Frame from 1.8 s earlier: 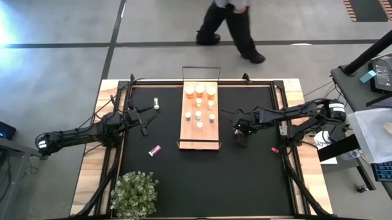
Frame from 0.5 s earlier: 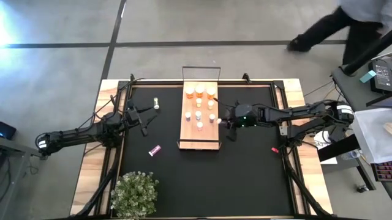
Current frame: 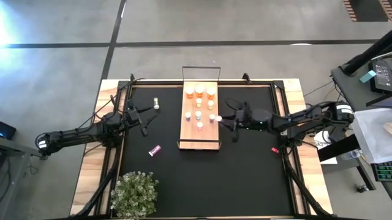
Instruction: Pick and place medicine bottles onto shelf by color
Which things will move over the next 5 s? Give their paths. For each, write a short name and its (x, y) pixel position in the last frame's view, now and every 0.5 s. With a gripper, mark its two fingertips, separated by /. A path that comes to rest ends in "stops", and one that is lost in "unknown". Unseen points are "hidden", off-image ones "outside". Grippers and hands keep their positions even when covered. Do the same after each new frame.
pink medicine bottle with white cap: (220, 119) (224, 123) (219, 125) (214, 127) (210, 129) (209, 129) (210, 129) (211, 130) stops
right gripper: (219, 117)/(218, 122) (224, 120)/(222, 126) (218, 122)/(217, 127) (214, 124)/(213, 129) (210, 126)/(209, 131) (209, 126)/(208, 131) (209, 126)/(209, 131) (210, 126)/(210, 132) (211, 126)/(211, 132) stops

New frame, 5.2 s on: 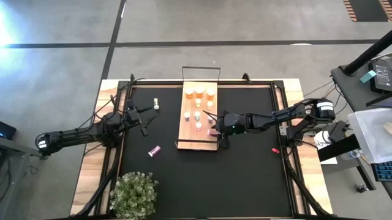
pink medicine bottle with white cap: (213, 132) (214, 131) (215, 131) (218, 127) (223, 124) (225, 128) (224, 129) (223, 130) (223, 130) (222, 130) (217, 128)
left gripper: (153, 107)/(157, 114) (153, 107)/(157, 114) (153, 107)/(157, 114) (153, 107)/(157, 114) (153, 107)/(157, 114) (153, 107)/(157, 114) (153, 107)/(157, 114) (153, 107)/(157, 114) (152, 106)/(156, 113) (149, 101)/(151, 109) (149, 104)/(149, 112)
right gripper: (211, 127)/(211, 136) (212, 127)/(211, 136) (213, 128)/(213, 134) (216, 124)/(215, 129) (223, 122)/(221, 127) (224, 126)/(222, 132) (223, 127)/(222, 132) (223, 127)/(222, 133) (223, 128)/(222, 133) (222, 127)/(220, 133) (216, 125)/(215, 131)

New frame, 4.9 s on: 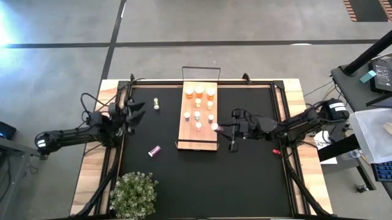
pink medicine bottle with white cap: (217, 128) (214, 130) (210, 132) (206, 133) (206, 132) (206, 129) (206, 129) (206, 129) (206, 129) (207, 126) (205, 115)
left gripper: (146, 103)/(146, 111) (162, 107)/(162, 116) (179, 112)/(178, 122) (195, 117)/(193, 127) (203, 122)/(201, 133) (206, 124)/(204, 135) (208, 124)/(206, 135) (208, 125)/(206, 134) (208, 126)/(207, 133) (208, 122)/(207, 129) (206, 110)/(206, 117)
right gripper: (217, 125)/(216, 131) (213, 126)/(212, 133) (209, 128)/(208, 135) (206, 130)/(205, 137) (206, 128)/(204, 135) (205, 125)/(204, 133) (205, 125)/(204, 133) (205, 125)/(204, 133) (206, 124)/(205, 133) (209, 122)/(208, 133) (220, 118)/(219, 128)

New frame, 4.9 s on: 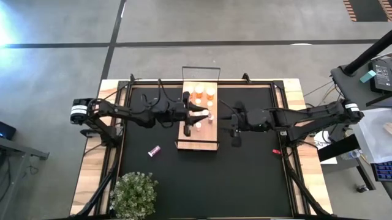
pink medicine bottle with white cap: (208, 114) (193, 120) (186, 122) (185, 124) (187, 128) stops
left gripper: (208, 109)/(209, 116) (196, 115)/(196, 122) (189, 117)/(189, 123) (187, 120)/(187, 126) (189, 123)/(189, 129) (190, 124)/(190, 130) (190, 124)/(190, 131) (188, 123)/(188, 131) (185, 122)/(186, 130) (173, 110)/(176, 118) (159, 108)/(165, 112)

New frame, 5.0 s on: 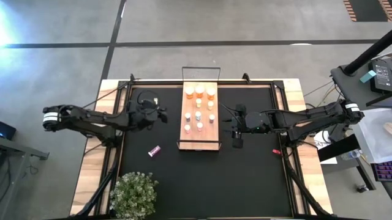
yellow-green medicine bottle with white cap: (156, 103) hidden hidden hidden hidden hidden (179, 106) (196, 130) (201, 134) stops
left gripper: (159, 108)/(165, 112) (152, 108)/(161, 110) (152, 107)/(160, 108) (152, 106)/(159, 107) (153, 105)/(159, 105) (163, 105)/(168, 107) (176, 106)/(179, 110) (197, 128)/(194, 133) (200, 132)/(198, 137) stops
right gripper: (222, 120)/(221, 130) (222, 121)/(221, 131) (222, 121)/(221, 131) (222, 121)/(221, 131) (222, 121)/(221, 131) (221, 121)/(221, 131) (221, 122)/(221, 131) (214, 132)/(216, 142) (207, 131)/(208, 141) (201, 132)/(203, 141) (201, 133)/(203, 141)

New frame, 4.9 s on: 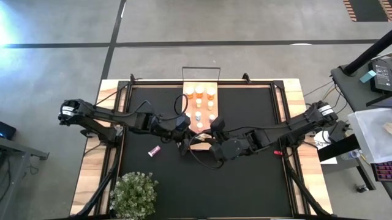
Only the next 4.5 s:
yellow-green medicine bottle with white cap: (202, 136) (202, 137) (203, 137) (205, 136) (214, 126) (221, 124) (221, 126) (213, 127) (208, 128) (206, 129)
left gripper: (201, 134)/(198, 139) (201, 134)/(199, 140) (202, 134)/(199, 141) (202, 133)/(200, 140) (203, 128)/(203, 137) (205, 122)/(206, 133) (198, 117)/(200, 129) (199, 118)/(199, 132) (202, 120)/(202, 133) (205, 120)/(205, 133)
right gripper: (201, 133)/(203, 141) (201, 133)/(203, 141) (202, 134)/(203, 141) (204, 133)/(205, 139) (214, 123)/(215, 129) (222, 121)/(222, 128) (222, 122)/(221, 129) (213, 124)/(212, 131) (208, 124)/(207, 132) (206, 125)/(205, 132)

